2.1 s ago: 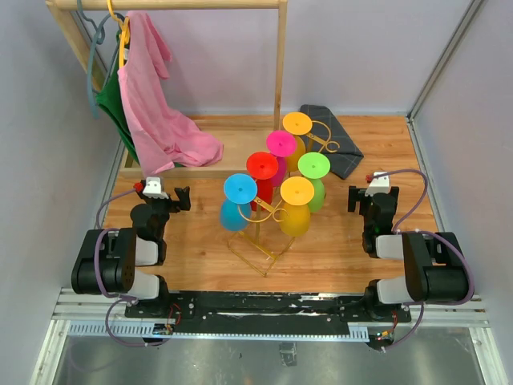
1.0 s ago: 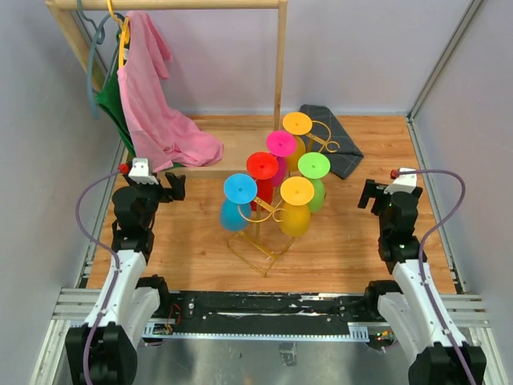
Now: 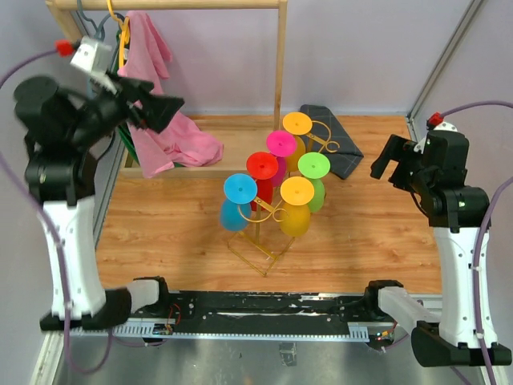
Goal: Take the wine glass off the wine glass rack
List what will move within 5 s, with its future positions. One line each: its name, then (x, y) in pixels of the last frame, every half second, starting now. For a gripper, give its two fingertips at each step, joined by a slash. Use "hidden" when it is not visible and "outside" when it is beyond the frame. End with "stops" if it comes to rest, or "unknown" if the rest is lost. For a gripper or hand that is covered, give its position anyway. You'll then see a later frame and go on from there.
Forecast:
robot's left gripper: (155, 84)/(184, 98) (242, 98)/(258, 105) (258, 112)/(271, 112) (276, 116)/(286, 114) (278, 119)/(287, 116) (281, 121)/(286, 118) (286, 124)/(290, 123) (284, 123)/(287, 121) (284, 120)/(284, 120) (285, 118)/(285, 118) (286, 117)/(286, 117)
robot's right gripper: (375, 165)/(408, 177) (358, 172)/(382, 188) (348, 167)/(361, 187) (351, 161)/(362, 181) (353, 163)/(364, 183) (355, 165)/(366, 185) (356, 167)/(367, 187) (356, 168)/(367, 188) stops

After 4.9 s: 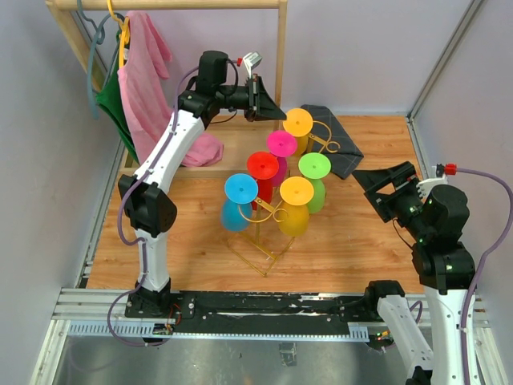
yellow plastic wine glass: (296, 138) (293, 140) (292, 140) (290, 139) (289, 139) (287, 139) (284, 136) (267, 118) (253, 102) (246, 90) (248, 86)
robot's left gripper: (286, 117)/(286, 117) (283, 115)/(283, 115) (282, 111)/(282, 111) (277, 111)/(277, 111) (276, 111)/(277, 111) (275, 110)/(275, 110) (272, 111)/(272, 110) (253, 94)/(253, 94) (241, 89)/(242, 89) (225, 98)/(225, 98) (232, 126)/(232, 127)
robot's right gripper: (355, 171)/(366, 191) (354, 171)/(366, 191) (354, 172)/(365, 192) (354, 172)/(365, 193) (353, 173)/(364, 194) (352, 174)/(364, 194) (352, 174)/(364, 194) (352, 174)/(364, 194) (351, 171)/(364, 190) (348, 145)/(364, 162) (336, 104)/(350, 116)

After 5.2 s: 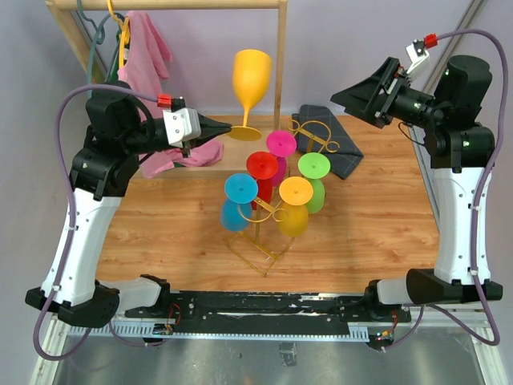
yellow plastic wine glass: (250, 85) (262, 118) (263, 149) (264, 176) (266, 180) (269, 180) (274, 178) (303, 152) (371, 125) (415, 155) (414, 177)
robot's left gripper: (231, 128)/(232, 128) (230, 162)/(230, 163) (218, 211)/(218, 212) (218, 223)/(218, 224) (220, 220)/(220, 220) (224, 214)/(224, 214) (224, 204)/(222, 214) (227, 141)/(229, 185) (208, 69)/(232, 102) (190, 75)/(218, 93) (186, 85)/(215, 102)
robot's right gripper: (333, 98)/(345, 109) (331, 107)/(335, 114) (318, 139)/(315, 141) (298, 148)/(295, 150) (274, 161)/(272, 164) (276, 165)/(274, 166) (275, 168)/(275, 168) (304, 147)/(304, 147) (385, 111)/(385, 111) (409, 140)/(409, 140) (407, 169)/(407, 169)

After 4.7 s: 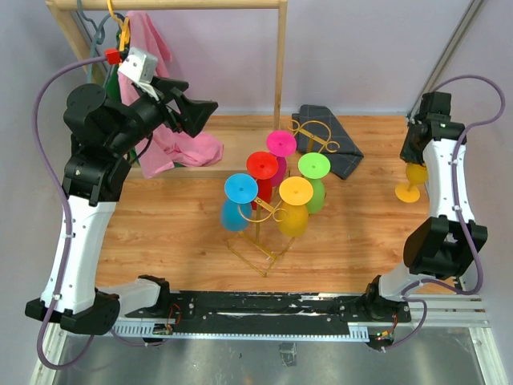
robot's left gripper: (187, 83)/(216, 100) (186, 86)/(215, 103) (186, 89)/(215, 106) (188, 93)/(217, 110) (197, 90)/(224, 103) (242, 111)/(255, 110) (253, 131)/(261, 122) (261, 141)/(267, 133) (263, 142)/(269, 135) (267, 143)/(270, 139) (269, 141)/(269, 140)
robot's right gripper: (410, 161)/(410, 161) (406, 171)/(407, 171) (402, 173)/(405, 174) (398, 165)/(420, 173) (410, 156)/(445, 166) (388, 173)/(422, 178) (381, 189)/(414, 192) stops

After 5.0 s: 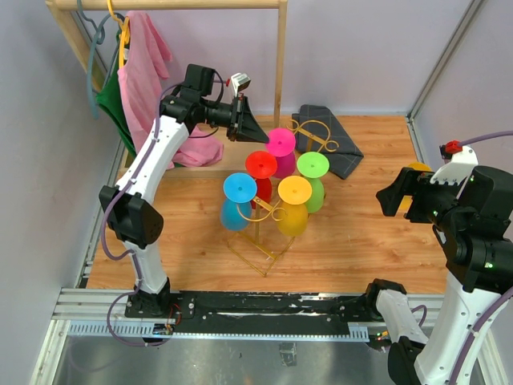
pink plastic wine glass: (281, 157) (278, 158) (275, 153) (272, 151) (270, 136) (263, 90) (258, 49) (267, 71) (276, 123) (281, 178) (284, 180)
robot's left gripper: (269, 141)/(269, 140) (268, 139)/(269, 139) (265, 132)/(265, 132) (260, 128)/(260, 128) (258, 126)/(258, 126) (242, 100)/(242, 100) (237, 59)/(237, 59) (246, 101)/(246, 102) (242, 163)/(242, 163) (231, 207)/(230, 207) (233, 208)/(233, 209)
robot's right gripper: (379, 192)/(412, 195) (379, 192)/(412, 195) (379, 193)/(412, 195) (378, 192)/(412, 195) (377, 195)/(412, 197) (377, 193)/(412, 196) (380, 176)/(415, 179) (374, 162)/(405, 164) (367, 124)/(388, 130) (358, 136)/(363, 142) (313, 155)/(313, 158)

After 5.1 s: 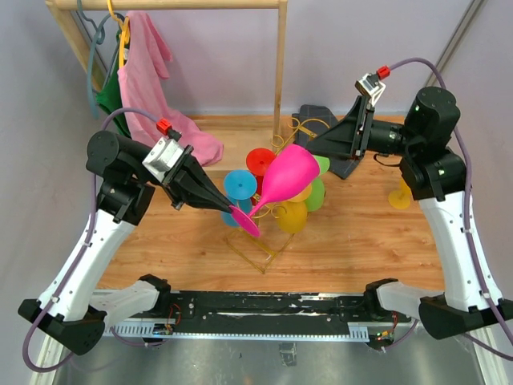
pink plastic wine glass: (285, 180) (287, 177) (291, 176) (299, 170) (375, 107) (420, 94) (386, 124) (382, 144) (379, 165) (380, 175) (380, 175)
robot's left gripper: (234, 208)/(233, 209) (237, 207)/(236, 207) (240, 203)/(240, 204) (250, 177)/(230, 221) (245, 89)/(254, 135) (233, 85)/(252, 119) (232, 94)/(250, 127) (226, 99)/(245, 133) (224, 100)/(244, 134) stops
robot's right gripper: (307, 145)/(308, 150) (303, 146)/(299, 150) (296, 161)/(294, 163) (298, 165)/(298, 165) (383, 97)/(383, 97) (421, 81)/(422, 82) (383, 110)/(384, 110) (375, 131)/(375, 131) (371, 159)/(372, 159) (374, 160)/(375, 160) (373, 163)/(375, 164)

